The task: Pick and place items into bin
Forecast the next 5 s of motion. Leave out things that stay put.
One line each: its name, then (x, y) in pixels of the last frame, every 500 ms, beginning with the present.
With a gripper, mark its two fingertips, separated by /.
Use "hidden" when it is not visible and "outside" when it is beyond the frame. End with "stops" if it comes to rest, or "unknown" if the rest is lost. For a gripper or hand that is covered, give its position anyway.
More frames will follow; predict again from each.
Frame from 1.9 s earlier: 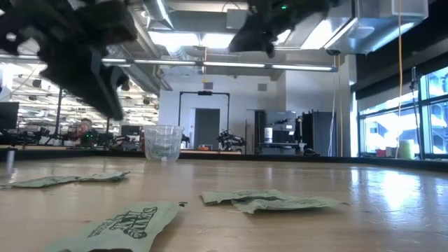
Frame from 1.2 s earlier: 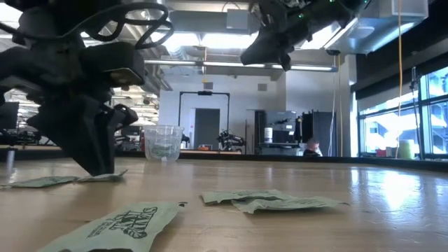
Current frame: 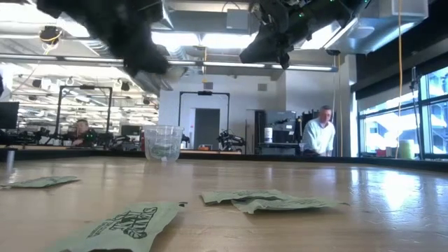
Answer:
green sweetener packet: (164, 74) (166, 93) (162, 126) (162, 135) (162, 142) stops
robot's left gripper: (174, 75)/(174, 75) (171, 93)/(171, 93) (166, 124)/(167, 125) (170, 120)/(173, 120) (170, 40)/(164, 35) (93, 95)/(83, 92) (56, 166)/(41, 166) (48, 184)/(43, 185) (48, 169)/(48, 169) (100, 83)/(96, 82) (57, 159)/(38, 156)

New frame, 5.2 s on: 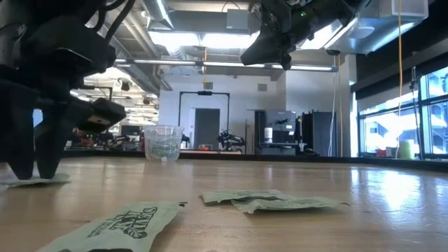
green sweetener packet: (35, 180) (45, 162) (54, 144) (150, 90) (166, 102) (165, 125) (164, 138) stops
robot's left gripper: (48, 176)/(31, 176) (43, 195)/(35, 195) (42, 173)/(42, 173) (169, 78)/(169, 78) (165, 104)/(165, 104) (168, 126)/(168, 126) (169, 121)/(171, 120) (181, 40)/(179, 36) (97, 51)/(85, 42) outside outside
robot's right gripper: (241, 60)/(243, 63) (242, 61)/(243, 64) (243, 64)/(245, 67) (243, 64)/(245, 67) (244, 65)/(246, 68) (245, 67)/(247, 70) stops

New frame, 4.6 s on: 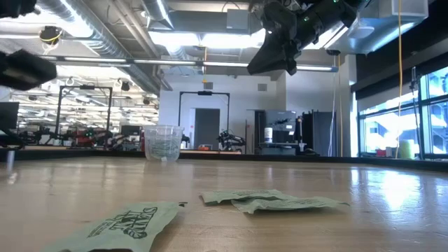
green sweetener packet: hidden hidden hidden (132, 55) (150, 82) (168, 113) (165, 131) (164, 142) stops
robot's left gripper: outside outside outside (99, 65)/(99, 65) (174, 68)/(174, 68) (174, 114)/(174, 114) (171, 126)/(172, 126) (183, 63)/(185, 62) (181, 19)/(181, 14) (178, 20)/(178, 14) (177, 25)/(176, 20)
robot's right gripper: (248, 70)/(249, 73) (247, 69)/(249, 72) (247, 69)/(249, 72) (247, 69)/(249, 72) (247, 69)/(248, 72) (248, 70)/(249, 72) (248, 71)/(249, 73) (245, 50)/(244, 53) (262, 73)/(255, 77) (250, 58)/(242, 65) (270, 39)/(249, 70)

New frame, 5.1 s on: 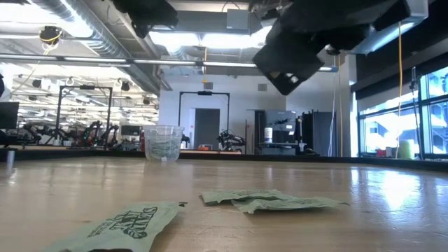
green sweetener packet: (244, 196) (244, 196) (244, 196) (242, 195) (234, 191) (229, 140) (217, 80) (194, 69) (172, 100) (167, 119) (164, 134)
robot's left gripper: (176, 22)/(175, 17) outside outside outside outside outside outside outside (142, 3)/outside stops
robot's right gripper: (287, 27)/(259, 64) (269, 88)/(251, 102) (280, 182)/(264, 180) (278, 183)/(264, 179) (277, 213)/(268, 209) (268, 194)/(268, 194) (226, 67)/(226, 68) (199, 58)/(199, 58) (176, 108)/(176, 108) (174, 124)/(175, 124) (174, 119)/(176, 119)

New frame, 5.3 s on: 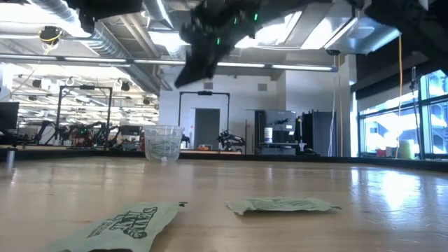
green sweetener packet: (281, 204) (281, 204) (281, 204) (278, 204) (274, 203) (263, 174) (222, 86) (182, 38) (169, 98) (164, 123) (163, 133)
robot's right gripper: (176, 87)/(177, 88) (191, 66)/(192, 69) (270, 111)/(259, 113) (307, 192)/(294, 189) (316, 246)/(308, 242) (303, 216)/(303, 216) (220, 71)/(220, 71) (188, 35)/(188, 35) (171, 100)/(171, 100) (170, 124)/(170, 124) (172, 117)/(175, 118)

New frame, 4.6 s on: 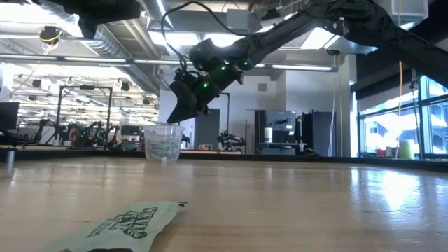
green sweetener packet: (164, 127) (163, 135) (163, 137) (163, 137) hidden hidden hidden (163, 137) stops
green sweetener packet: (120, 228) (120, 228) (120, 228) (120, 228) (119, 228) (116, 226) (115, 223) (115, 220) (118, 215) (158, 102) (170, 59)
robot's left gripper: (140, 14)/(140, 8) (140, 14)/(140, 8) (144, 14)/(142, 8) (160, 51)/(145, 40) (195, 115)/(170, 110) (158, 191)/(127, 194) (149, 194)/(139, 196) (138, 203)/(116, 207) (118, 240)/(110, 242) (198, 59)/(198, 59) (175, 48)/(175, 48)
robot's right gripper: (169, 122)/(170, 122) (174, 100)/(176, 102) (220, 27)/(222, 31) (290, 24)/(290, 30) (307, 39)/(306, 44) (309, 43)/(308, 47) (310, 45)/(309, 49) (312, 48)/(311, 52) (316, 54)/(315, 57) (316, 53)/(315, 56) (303, 44)/(303, 48)

